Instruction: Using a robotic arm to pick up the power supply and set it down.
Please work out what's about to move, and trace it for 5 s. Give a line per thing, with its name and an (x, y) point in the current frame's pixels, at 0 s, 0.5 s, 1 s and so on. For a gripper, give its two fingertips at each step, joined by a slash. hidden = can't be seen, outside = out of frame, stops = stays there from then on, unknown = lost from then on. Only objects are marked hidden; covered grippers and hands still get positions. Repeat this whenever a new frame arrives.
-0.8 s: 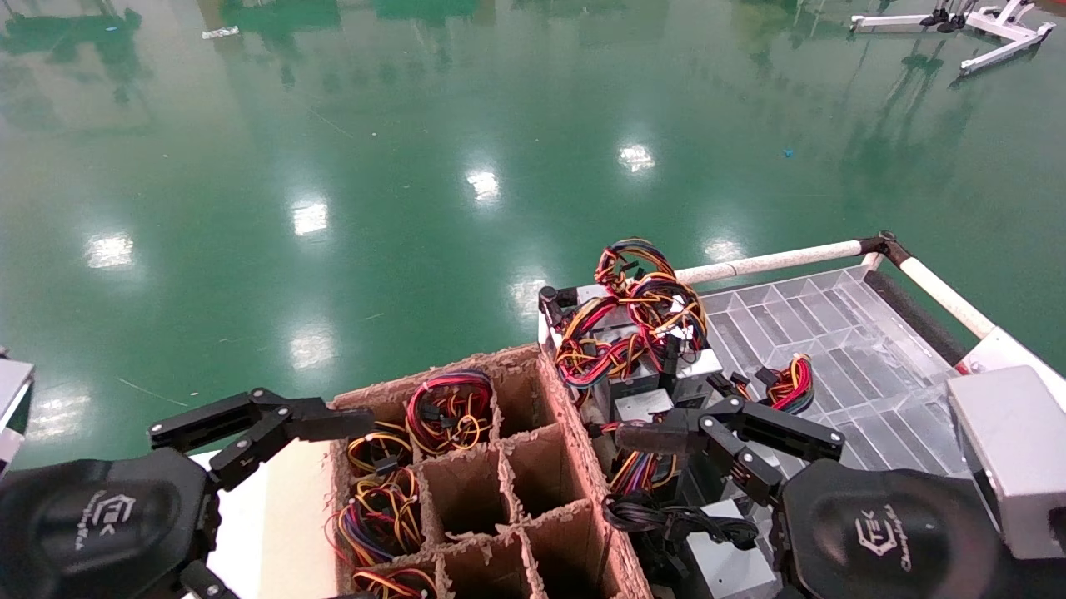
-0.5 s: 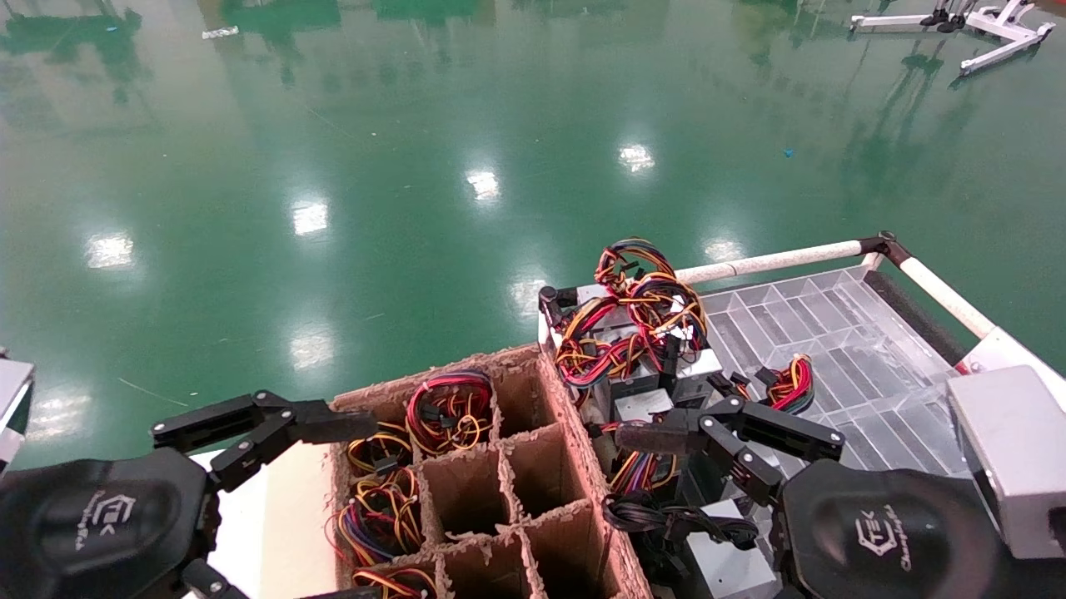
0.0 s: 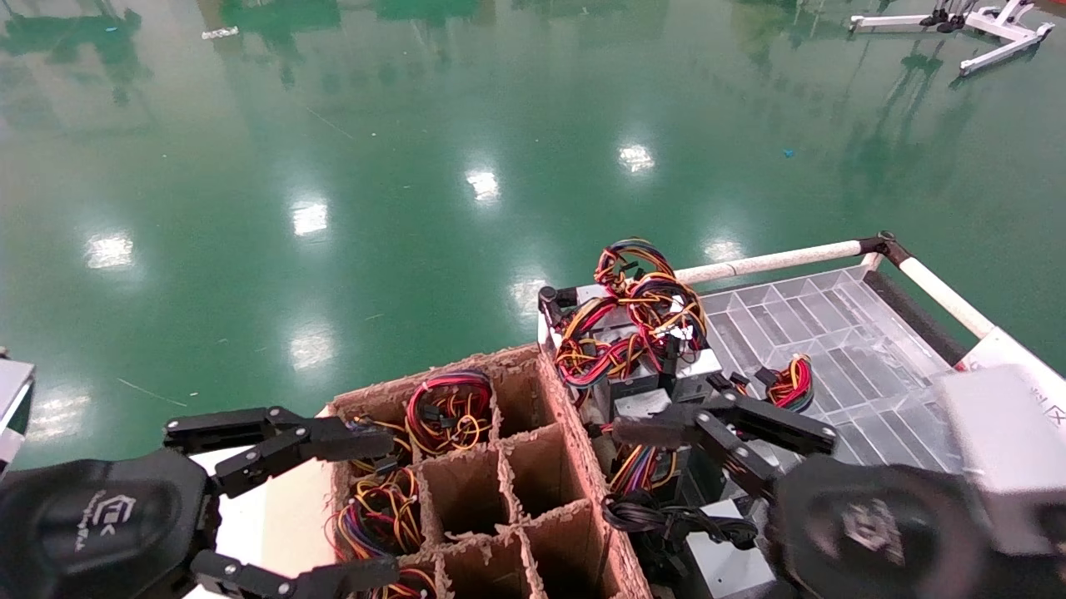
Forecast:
grey power supply with coloured cables: (455, 436) (455, 436) (455, 436) (455, 436) (455, 436) (455, 436) (457, 433) (499, 373) (550, 299) (680, 261) (857, 316)
robot's left gripper: (385, 570)/(384, 430) (401, 525)/(400, 460) (405, 498)/(404, 482) (405, 495)/(405, 486) (405, 495)/(405, 486) (405, 495)/(405, 486) (404, 503)/(404, 478) (398, 537)/(396, 451) (380, 578)/(380, 425) (370, 595)/(372, 417) (369, 596)/(372, 416)
robot's right gripper: outside/(614, 466) (516, 488)/(535, 397) (461, 409)/(471, 336) (469, 405)/(471, 337) (470, 403)/(470, 348) (467, 402)/(468, 374) (467, 394)/(467, 386) (466, 350)/(466, 346) (507, 225)/(508, 221) (711, 120)/(713, 115) (923, 183)/(926, 178)

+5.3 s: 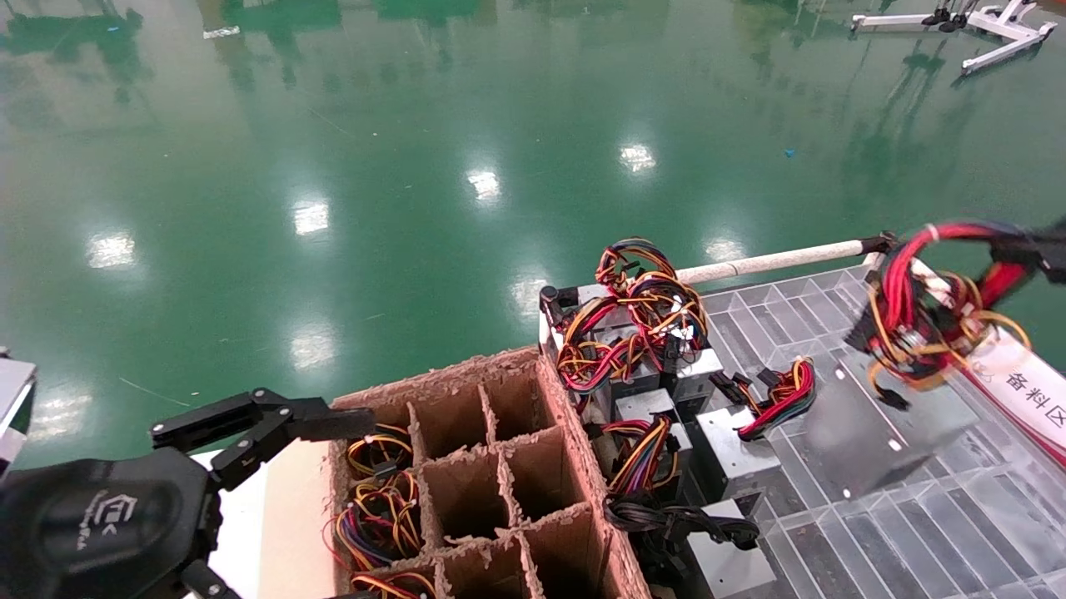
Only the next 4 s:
grey power supply with coloured cables: (899, 383) (863, 432) (827, 481) (807, 498) (792, 507) (776, 516) stops
robot's right gripper: (986, 257)/(989, 251) (968, 371)/(969, 366) (901, 419)/(902, 414) (843, 439)/(844, 435) (854, 445)/(855, 442) (842, 423)/(846, 412) (790, 421)/(801, 382) (731, 476)/(740, 395) (684, 535)/(687, 422)

